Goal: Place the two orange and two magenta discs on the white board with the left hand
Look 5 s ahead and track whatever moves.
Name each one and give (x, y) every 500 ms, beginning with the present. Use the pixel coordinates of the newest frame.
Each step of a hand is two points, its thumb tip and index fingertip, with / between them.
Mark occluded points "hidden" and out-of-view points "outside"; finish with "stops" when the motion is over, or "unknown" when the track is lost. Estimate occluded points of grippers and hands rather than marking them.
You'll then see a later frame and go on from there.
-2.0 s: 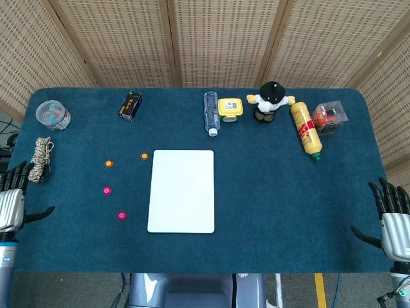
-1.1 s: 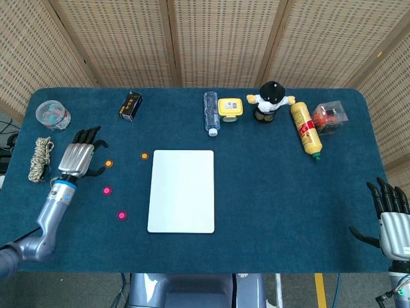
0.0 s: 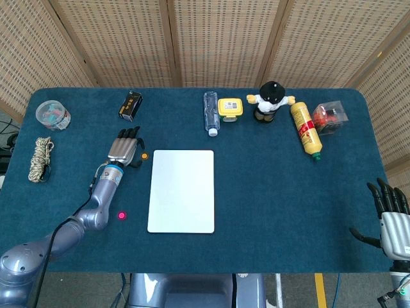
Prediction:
orange disc: (145, 156) (145, 156) (149, 155) (163, 160) (170, 164) stops
orange disc: (109, 164) (109, 164) (109, 164) (109, 164) (109, 164) (109, 164) (109, 164) (109, 164) (109, 164) (122, 163) (158, 160)
left robot hand: (141, 161)/(143, 149) (144, 161)/(145, 152) (150, 160)/(150, 151) (162, 164)/(165, 141) (136, 168)/(140, 145) (104, 169)/(106, 154) (106, 170)/(107, 158) (107, 170)/(108, 160) (107, 169)/(108, 161) (120, 167)/(121, 159) (156, 165)/(157, 156)

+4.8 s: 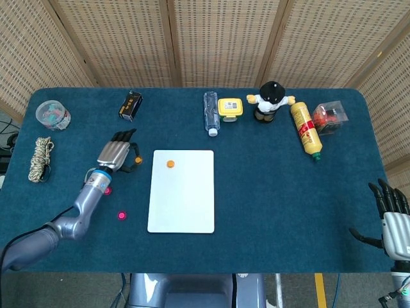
orange disc: (138, 160) (187, 160) (191, 162) (193, 164) stops
magenta disc: (107, 191) (107, 191) (107, 191) (107, 191) (107, 191) (107, 191) (107, 191) (107, 191) (106, 189) (137, 181) (159, 178)
left robot hand: (136, 164)/(138, 156) (185, 165)/(187, 155) (173, 169)/(178, 156) (153, 177)/(160, 162) (110, 194)/(114, 183) (105, 196)/(108, 185) (105, 195)/(108, 186) (106, 195)/(108, 186) (105, 194)/(107, 185) (136, 186)/(138, 176) (158, 183)/(160, 173)

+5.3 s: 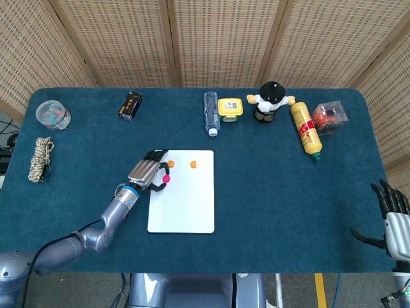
magenta disc: (122, 216) (122, 216) (122, 216) (122, 216) (122, 216) (122, 215) (123, 211) (150, 193) (174, 182) (182, 180) (186, 181)
left robot hand: (165, 184)/(168, 174) (151, 187)/(158, 167) (115, 212)/(122, 197) (113, 221)/(120, 208) (117, 222)/(123, 210) (120, 220)/(126, 211) (122, 216)/(127, 207) (149, 198)/(153, 189) (174, 188)/(178, 178) (182, 186)/(185, 177) (187, 186)/(189, 178)

